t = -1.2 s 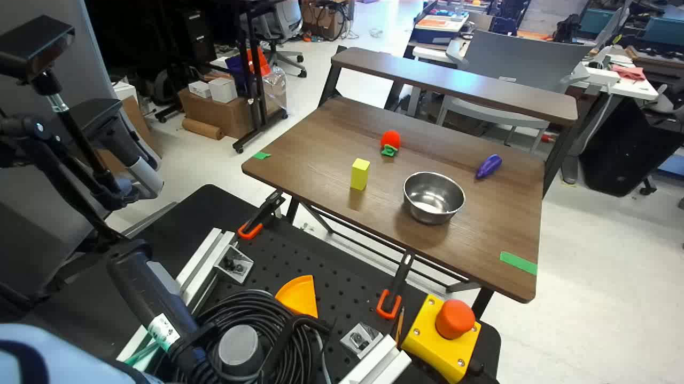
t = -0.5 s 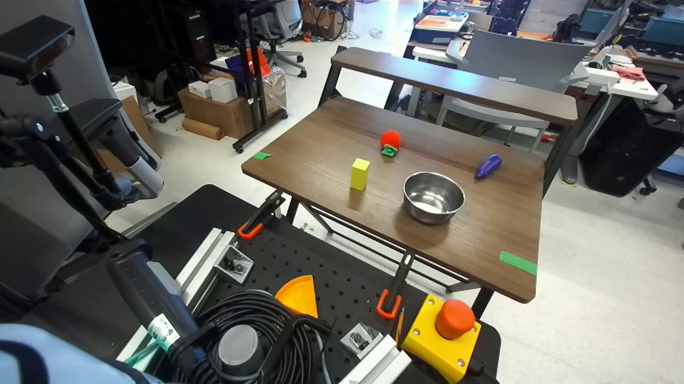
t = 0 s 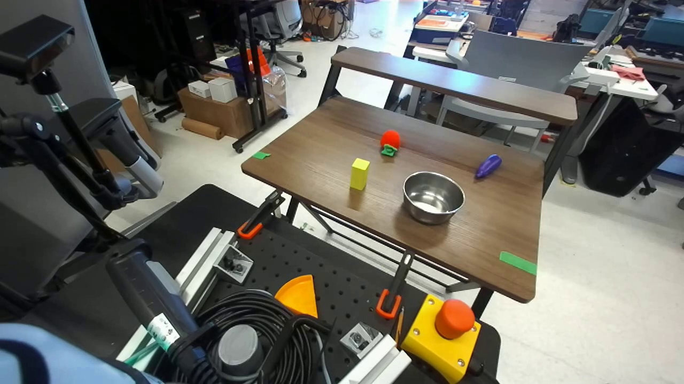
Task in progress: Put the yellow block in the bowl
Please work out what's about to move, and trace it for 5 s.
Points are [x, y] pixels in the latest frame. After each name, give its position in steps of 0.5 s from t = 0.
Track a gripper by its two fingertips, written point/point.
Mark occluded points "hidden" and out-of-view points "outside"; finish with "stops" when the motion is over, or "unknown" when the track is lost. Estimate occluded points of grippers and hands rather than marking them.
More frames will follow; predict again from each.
yellow block: [360, 174] [360, 174] [360, 174] [360, 174] [360, 174] [360, 174] [360, 174] [359, 170] [385, 144] [419, 135] [447, 157]
gripper: outside [400, 73]/[344, 61] [384, 132]/[338, 123] [379, 153]/[338, 144] [386, 160]/[348, 152] [384, 167]/[347, 158] [377, 173]/[348, 167] [362, 179]/[349, 175] [386, 142]/[372, 138] [434, 136]/[419, 130] [454, 165]/[439, 158]

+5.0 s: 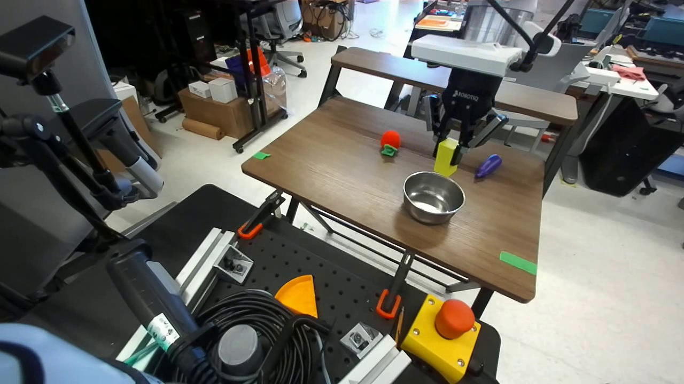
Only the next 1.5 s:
yellow block: [447, 157] [438, 179] [433, 189] [432, 192]
gripper: [454, 165]/[439, 158] [443, 186]/[429, 180] [438, 196]/[424, 190] [442, 198]/[418, 188]

